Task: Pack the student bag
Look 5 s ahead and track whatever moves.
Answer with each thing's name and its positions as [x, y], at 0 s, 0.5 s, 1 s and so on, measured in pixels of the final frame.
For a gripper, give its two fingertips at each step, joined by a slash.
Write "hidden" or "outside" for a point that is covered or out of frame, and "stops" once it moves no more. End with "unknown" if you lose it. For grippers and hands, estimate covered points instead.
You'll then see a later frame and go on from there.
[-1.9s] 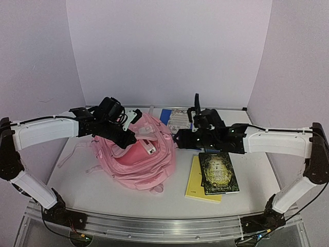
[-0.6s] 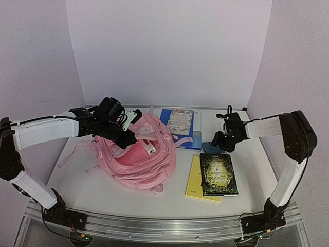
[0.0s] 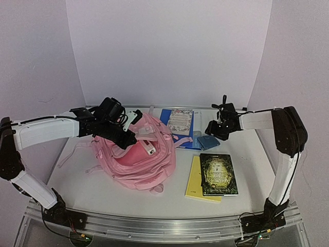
small blue wallet: [208, 143] [208, 143] [207, 142] [207, 141] [206, 140] [206, 131] [185, 142] [163, 153] [141, 164] [136, 159] [134, 157]
robot's right gripper: [206, 132]/[215, 136] [212, 139]/[219, 146] [210, 141]/[215, 148] [209, 143]/[213, 148] [210, 143]/[212, 145] [213, 133]/[213, 134] [209, 139]/[209, 139] [173, 156]/[173, 156] [150, 164]/[150, 164] [141, 155]/[142, 155] [139, 155]/[141, 157]

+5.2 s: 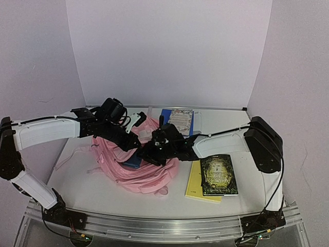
robot's left gripper: [140, 145]/[140, 146] [141, 148]/[141, 148] [153, 162]/[159, 166] [127, 148]/[141, 150] [112, 157]/[127, 157] [114, 159]/[126, 159] [115, 160]/[125, 159] [115, 162]/[124, 161] [117, 162]/[126, 163] [121, 168]/[129, 168] [125, 177]/[132, 179]
robot's right gripper: [138, 155]/[145, 159] [160, 157]/[169, 162] [177, 146]/[187, 151] [169, 155]/[180, 159] [160, 158]/[170, 161] [163, 160]/[165, 161] [163, 159]/[165, 160] [163, 159]/[165, 159] [163, 158]/[165, 159] [165, 157]/[167, 158] [166, 156]/[167, 157]

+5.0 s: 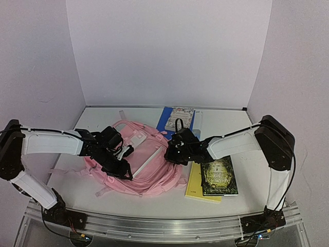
robot's left gripper: [125, 177]/[132, 179] [126, 177]/[132, 179] [126, 179]/[133, 181] [128, 180]/[131, 181] [135, 182]/[138, 182] [144, 181]/[147, 181] [120, 164]/[133, 162] [116, 170]/[126, 168] [119, 171]/[125, 169] [120, 171]/[122, 170] [120, 170]/[121, 170]
robot's right gripper: [166, 156]/[167, 157] [166, 156]/[167, 157] [166, 156]/[167, 157] [166, 156]/[168, 157] [166, 156]/[167, 157] [166, 156]/[168, 157] [168, 146]/[178, 149] [141, 170]/[149, 172] [136, 184]/[144, 186] [135, 183]/[142, 185] [134, 183]/[139, 186]

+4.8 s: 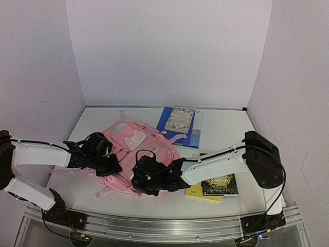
robot's left gripper: [120, 170]/[122, 170] [120, 170]/[121, 169] [121, 170]/[122, 169] [120, 167]/[121, 167] [114, 164]/[115, 163] [112, 160]/[113, 160] [126, 144]/[139, 146] [150, 158]/[159, 165] [152, 160]/[158, 164] [154, 162]/[155, 163] [148, 166]/[148, 166]
robot's right gripper: [134, 184]/[139, 186] [133, 184]/[137, 187] [128, 184]/[131, 187] [136, 186]/[137, 187] [147, 178]/[147, 178] [159, 164]/[159, 164] [162, 161]/[163, 161] [162, 163]/[163, 163] [163, 162]/[163, 162] [165, 160]/[165, 160] [169, 154]/[169, 154]

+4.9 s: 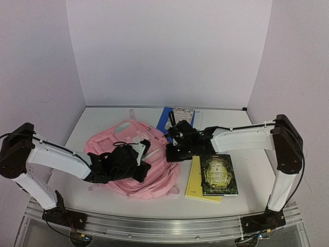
pink backpack: [134, 160] [135, 159] [136, 158] [137, 157] [134, 158] [133, 158] [133, 158] [133, 159] [134, 159] [132, 160] [125, 162]
robot's left gripper: [148, 166]/[149, 167] [132, 166]/[143, 167] [100, 162]/[112, 157] [103, 173]/[111, 168] [96, 156]/[101, 153] [116, 145]/[128, 148] [140, 169]/[148, 179] [146, 166]/[150, 172] [149, 167]/[150, 168] [147, 166]/[147, 166] [133, 164]/[134, 165]
robot's right gripper: [169, 155]/[170, 155] [167, 152]/[167, 152] [170, 154]/[170, 154] [169, 155]/[169, 155] [156, 170]/[156, 170] [159, 169]/[159, 169] [159, 169]/[159, 169] [159, 169]/[159, 169] [164, 164]/[164, 164] [165, 154]/[165, 154] [171, 135]/[179, 135]

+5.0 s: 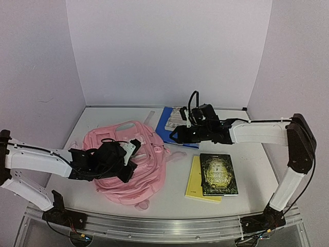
pink backpack: [126, 162] [109, 166] [122, 170] [131, 171] [131, 171] [128, 172] [125, 172] stops
robot's left gripper: [135, 165]/[135, 165] [119, 158]/[120, 158] [145, 166]/[146, 167] [130, 155]/[142, 157] [89, 154]/[106, 146] [90, 165]/[107, 156] [93, 140]/[108, 133] [89, 154]/[102, 148] [92, 154]/[101, 150] [96, 152]/[98, 151] [97, 152]/[98, 151]
robot's right gripper: [170, 137]/[177, 137] [175, 137]/[183, 138] [174, 145]/[183, 146] [168, 155]/[179, 156] [164, 154]/[169, 155] [163, 161]/[164, 161] [157, 170]/[164, 169] [156, 166]/[162, 164] [156, 169]/[161, 166] [158, 166]/[158, 166] [159, 167]/[159, 167]

